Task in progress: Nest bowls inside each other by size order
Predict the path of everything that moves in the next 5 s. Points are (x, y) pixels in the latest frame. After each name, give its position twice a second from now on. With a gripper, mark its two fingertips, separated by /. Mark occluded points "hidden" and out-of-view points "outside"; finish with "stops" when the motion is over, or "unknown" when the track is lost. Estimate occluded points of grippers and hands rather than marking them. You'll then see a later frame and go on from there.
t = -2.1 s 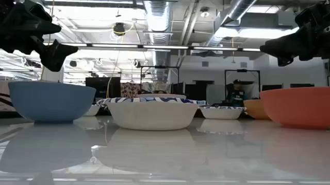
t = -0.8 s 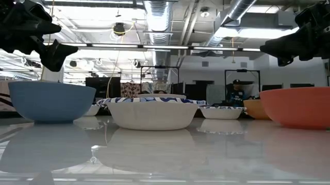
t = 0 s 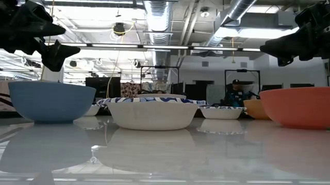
robot's left gripper: (80, 47)/(66, 31) (82, 49)/(71, 33) (85, 36)/(76, 19) (73, 16)/outside (80, 40)/(80, 36) (78, 71)/(81, 70) (82, 86)/(84, 90) (83, 96)/(84, 101) (80, 100)/(80, 106) (82, 102)/(82, 104) (84, 103)/(84, 103)
robot's right gripper: (264, 49)/(259, 52) (264, 49)/(259, 52) (264, 48)/(259, 52) (263, 42)/(258, 50) stops

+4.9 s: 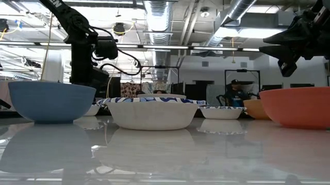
white paper bowl with blue patterned rim: (81, 110) (81, 110) (81, 110) (82, 109) (84, 107) (88, 101) (97, 82) (114, 62) (129, 43) (132, 36) (132, 36)
robot's left gripper: (83, 103)/(83, 103) (86, 101)/(84, 106) (81, 101)/(78, 110) (81, 105)/(78, 112) (79, 111)/(79, 111) (83, 101)/(83, 101) (94, 82)/(94, 82) (103, 61)/(103, 61) (108, 44)/(108, 44) (106, 40)/(106, 40) (105, 41)/(105, 41)
robot's right gripper: (262, 43)/(258, 52) (262, 43)/(258, 52) (262, 43)/(258, 52) (262, 43)/(258, 52) (262, 43)/(258, 52) (262, 43)/(258, 52) (262, 44)/(258, 53) (258, 28)/(256, 38) (258, 19)/(255, 27) (228, 11)/(229, 13) (183, 18)/(183, 15)

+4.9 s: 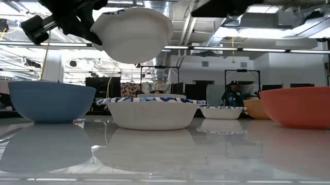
white paper bowl with blue patterned rim: (132, 35) (131, 38) (128, 44) (130, 40) (132, 37) (133, 38) (137, 39) (141, 43) (144, 48) (147, 53) (154, 52)
robot's left gripper: (105, 40)/(105, 40) (102, 41)/(102, 41) (100, 48)/(100, 48) (104, 42)/(104, 42) (103, 42)/(103, 42) (103, 43)/(103, 43) (108, 40)/(103, 43) (114, 37)/(104, 46) (112, 18)/(105, 26) outside (93, 5)/(84, 6)
robot's right gripper: (192, 14)/(192, 14) (163, 25)/(160, 17) outside (158, 19)/(155, 9) (161, 30)/(159, 23) (162, 31)/(162, 30) (162, 30)/(162, 30) (176, 44)/(176, 44) (186, 35)/(186, 35) (182, 70)/(182, 69) (181, 42)/(181, 42)

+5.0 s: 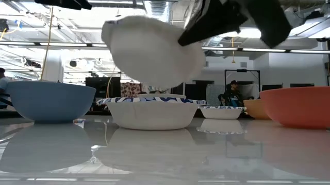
white paper bowl with blue patterned rim: (154, 52) (153, 69) (158, 81) (159, 89) (159, 98) (159, 106) stops
white paper bowl with blue patterned rim: (152, 113) (152, 113) (152, 113) (157, 113) stops
robot's left gripper: (93, 5)/(84, 6) (92, 4)/(83, 5) (91, 5)/(82, 6) (90, 8)/(80, 9) (89, 10)/(79, 11) (89, 10)/(79, 11) (85, 14)/(73, 13) (84, 22)/(72, 21) outside outside outside
robot's right gripper: (181, 42)/(181, 42) (180, 61)/(180, 61) (185, 74)/(185, 74) (187, 85)/(185, 82) (188, 87)/(185, 80) (192, 88)/(187, 74) (189, 54)/(191, 45) (220, 67)/(221, 58) (221, 74)/(223, 68) (225, 82)/(226, 78) (224, 106)/(224, 101)

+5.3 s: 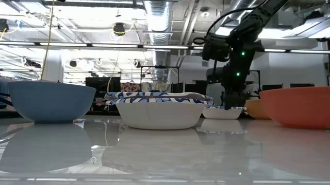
white paper bowl with blue patterned rim: (222, 113) (222, 113) (222, 113) (222, 113) (222, 113) (223, 111) (224, 108) (222, 109) (209, 83) (188, 57) (173, 28)
robot's left gripper: outside outside outside outside outside outside outside outside (70, 1)/outside (73, 7)/(61, 3) (73, 7)/(61, 3)
robot's right gripper: (226, 109)/(226, 103) (226, 106)/(226, 102) (225, 105)/(225, 105) (212, 93)/(212, 93) (216, 97)/(217, 93) (221, 113)/(222, 103) (225, 116)/(225, 114) (220, 112)/(220, 111) (209, 87)/(209, 86) (192, 59)/(192, 59) (177, 32)/(177, 32)

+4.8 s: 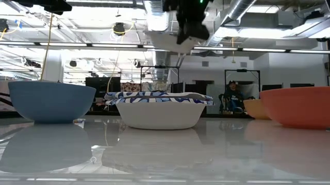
white paper bowl with blue patterned rim: (174, 40) (172, 11) (223, 0) (194, 11) (184, 15) (186, 15) (187, 22) (182, 38) (176, 46) (169, 64) (169, 76)
robot's left gripper: (73, 7)/(61, 3) (73, 7)/(61, 2) outside outside outside outside outside outside stops
robot's right gripper: (179, 43)/(179, 43) (189, 9)/(189, 9) outside (225, 7)/(224, 7) (195, 27)/(195, 27) (198, 23)/(197, 23) (211, 7)/(210, 7) (216, 40)/(215, 40) (213, 52)/(212, 52) (208, 71)/(207, 70) (205, 82)/(204, 82)

